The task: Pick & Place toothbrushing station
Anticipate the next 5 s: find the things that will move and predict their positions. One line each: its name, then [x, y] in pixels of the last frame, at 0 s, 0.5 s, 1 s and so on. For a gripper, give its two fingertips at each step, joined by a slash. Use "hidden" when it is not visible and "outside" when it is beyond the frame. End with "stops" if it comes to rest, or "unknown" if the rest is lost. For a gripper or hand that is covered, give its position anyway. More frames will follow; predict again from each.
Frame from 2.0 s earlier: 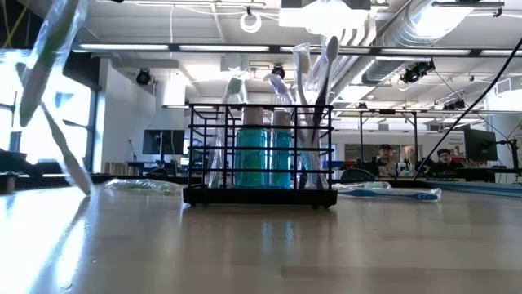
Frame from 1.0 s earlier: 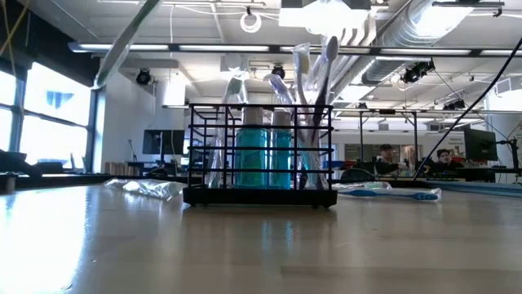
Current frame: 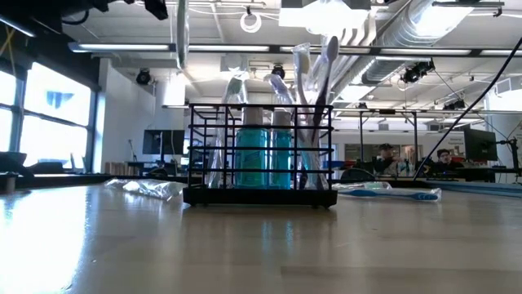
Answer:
wrapped pale green toothbrush: [182, 12] [216, 16] [212, 31] [212, 50] [217, 73] [218, 83] [216, 86] [217, 88] [220, 94] [220, 101] [221, 102]
robot's left gripper: outside outside outside [219, 4]/[219, 4] [229, 27]/[229, 27] [231, 33]/[231, 33] [226, 41]/[226, 41] [229, 36]/[229, 36] [236, 45]/[236, 45] [237, 53]/[237, 53] [239, 58]/[238, 55]

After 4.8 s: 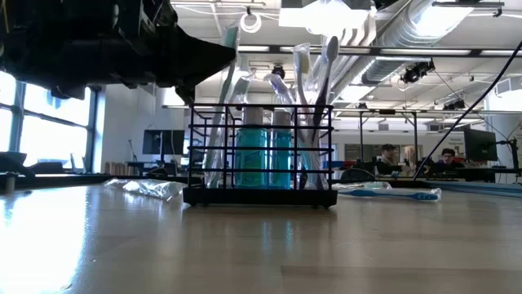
robot's left gripper: [238, 57]/[237, 55] [239, 64]/[239, 61] [239, 64]/[239, 61] [241, 57]/[240, 54] [253, 66]/[252, 63] [253, 70]/[251, 62] [250, 41]/[248, 31] [235, 7]/outside [210, 1]/outside [210, 14]/outside [204, 37]/[192, 15]
robot's right gripper: outside outside outside outside outside outside outside outside outside outside/[356, 13] [390, 92]/[388, 103]

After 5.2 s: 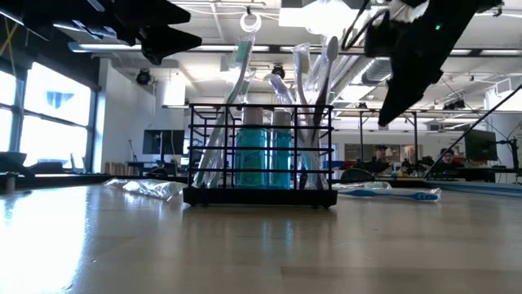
wrapped blue toothbrush: [380, 194] [380, 194] [380, 194] [379, 193] [389, 182] [407, 140] [409, 62] [408, 16] hidden [367, 8] [362, 10]
robot's left gripper: [203, 38]/[192, 15] [198, 57]/[187, 34] [196, 63]/[184, 41] [192, 72]/[181, 49] [192, 72]/[182, 49] [196, 58]/[183, 30] outside outside outside outside outside
robot's right gripper: [378, 121]/[379, 126] [364, 166]/[368, 165] [360, 195]/[364, 190] [368, 201]/[370, 198] [378, 194]/[378, 194] [394, 146]/[394, 146] [395, 64]/[395, 64] outside outside outside outside

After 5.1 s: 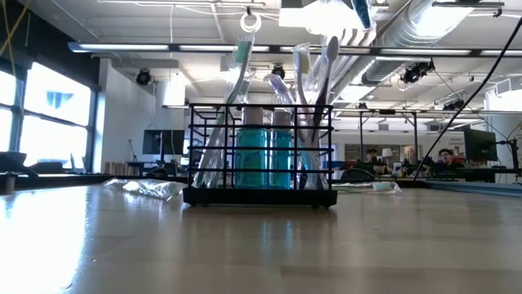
wrapped pale green toothbrush: [225, 111] [225, 111] [225, 111] [225, 111] [225, 111] [225, 111] [224, 112] [224, 112] [222, 116] [219, 121] [218, 123]
wrapped blue toothbrush: [361, 11] [361, 11] [359, 12] [347, 12] [291, 8] [210, 21] [209, 51] [208, 82] [207, 98] [207, 106] [206, 109]
robot's left gripper: outside outside outside outside outside outside outside [223, 28]/[223, 27] [227, 59]/[227, 59] [226, 70]/[227, 62] [228, 63]/[229, 56]

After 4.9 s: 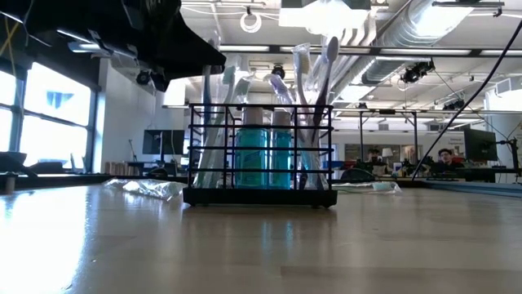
wrapped white and lime toothbrush: [152, 189] [152, 189] [152, 189] [152, 189] [151, 189] [151, 189] [150, 189] [145, 190] [140, 190] stops
wrapped green and white toothbrush: [143, 185] [143, 185] [143, 185] [143, 185] [143, 185] [143, 185] [143, 185] [135, 186] [127, 177] [124, 124] [129, 47]
robot's left gripper: [227, 67]/[228, 60] [231, 51]/[234, 38] [237, 11]/[237, 3] [166, 42]/[164, 39] [167, 125]/[161, 124] [168, 159]/[162, 161] [166, 180]/[159, 184] [153, 199]/[149, 202] [147, 194]/[146, 194] [149, 134]/[149, 134] [158, 48]/[158, 48]
robot's right gripper: outside outside [350, 0]/[356, 2] [350, 3]/[356, 4] outside/[353, 5] [347, 5]/[349, 11] [341, 10]/[340, 20] [342, 15]/[341, 23] [344, 19]/[343, 27] [346, 26]/[345, 32] [347, 27]/[346, 33]

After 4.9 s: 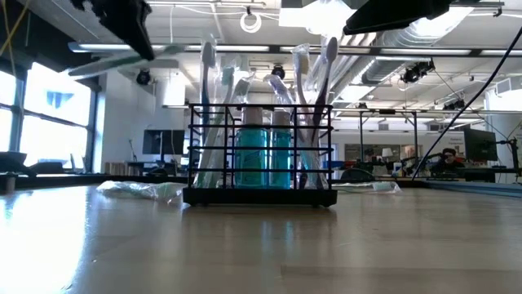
wrapped green and white toothbrush: [126, 60] [126, 15] [131, 5] [182, 7] [242, 11] [302, 15] [321, 17] [329, 18] [345, 18] [327, 22] [323, 49]
robot's left gripper: [154, 63]/[154, 63] outside outside outside outside outside outside outside outside outside outside
robot's right gripper: [347, 27]/[346, 33] [346, 26]/[345, 32] [356, 2]/[342, 19] outside outside outside outside outside outside outside outside

